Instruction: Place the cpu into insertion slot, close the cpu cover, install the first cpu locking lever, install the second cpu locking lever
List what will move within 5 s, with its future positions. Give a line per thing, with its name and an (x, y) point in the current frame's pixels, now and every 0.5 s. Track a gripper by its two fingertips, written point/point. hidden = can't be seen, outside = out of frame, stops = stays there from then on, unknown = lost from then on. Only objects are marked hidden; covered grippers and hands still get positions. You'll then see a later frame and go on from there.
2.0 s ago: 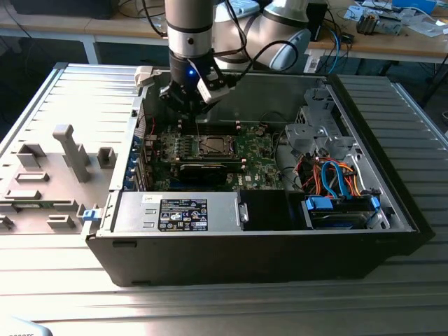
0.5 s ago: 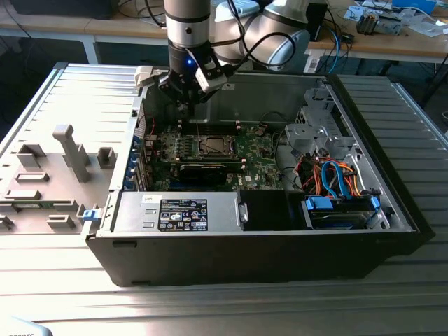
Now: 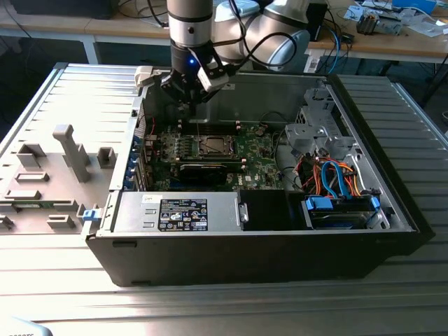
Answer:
metal CPU locking lever: (197, 125) (202, 126) (209, 127) stops
gripper: (192, 119)/(192, 119) (196, 120)/(196, 120) (199, 120)/(198, 120) (199, 120)/(198, 120) (199, 122)/(198, 122) (199, 123)/(198, 123) (199, 124)/(198, 124) (199, 125)/(199, 125) (200, 128)/(199, 128) stops

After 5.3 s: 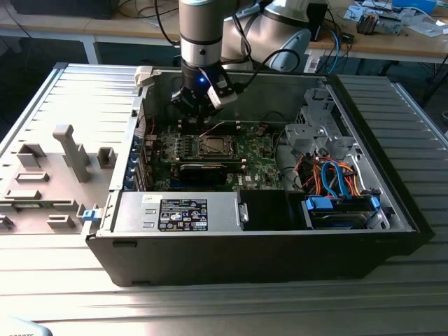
gripper: (200, 132)/(199, 132) (200, 133)/(199, 133) (201, 134)/(200, 134) (204, 135)/(204, 135) (206, 135)/(206, 135) (206, 136)/(206, 136) (206, 136)/(205, 136) (208, 136)/(208, 136) (211, 137)/(211, 137) (213, 138)/(213, 138) (216, 139)/(215, 139)

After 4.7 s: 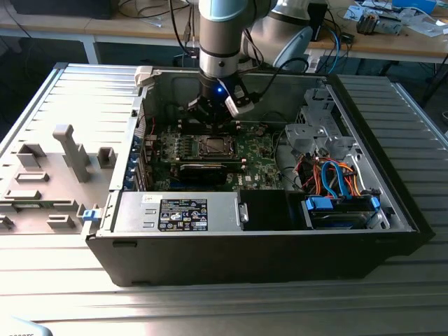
gripper: (214, 138)/(213, 138) (217, 139)/(216, 139) (219, 140)/(218, 140) (224, 140)/(223, 140) (225, 139)/(224, 140) (225, 137)/(224, 137) (223, 137)/(223, 137) (223, 135)/(223, 135) (222, 135)/(222, 135) (220, 134)/(219, 134) (213, 134)/(213, 134)

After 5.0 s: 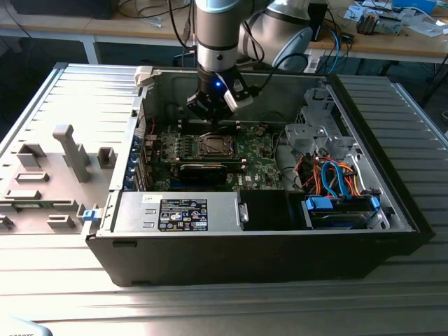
gripper: (213, 134)/(213, 134) (208, 133)/(207, 133) (207, 133)/(206, 133) (208, 134)/(208, 134) (213, 135)/(212, 135) (215, 136)/(214, 136) (216, 137)/(216, 137) (216, 137)/(216, 137) (220, 138)/(219, 138) stops

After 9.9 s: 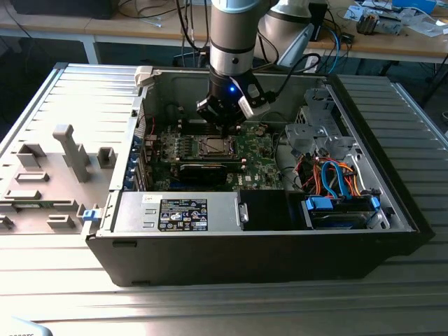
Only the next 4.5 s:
gripper: (225, 140)/(224, 140) (225, 144)/(225, 144) (226, 145)/(225, 145) (226, 146)/(225, 146) (226, 147)/(225, 147) (226, 147)/(225, 147) (226, 148)/(225, 148) stops

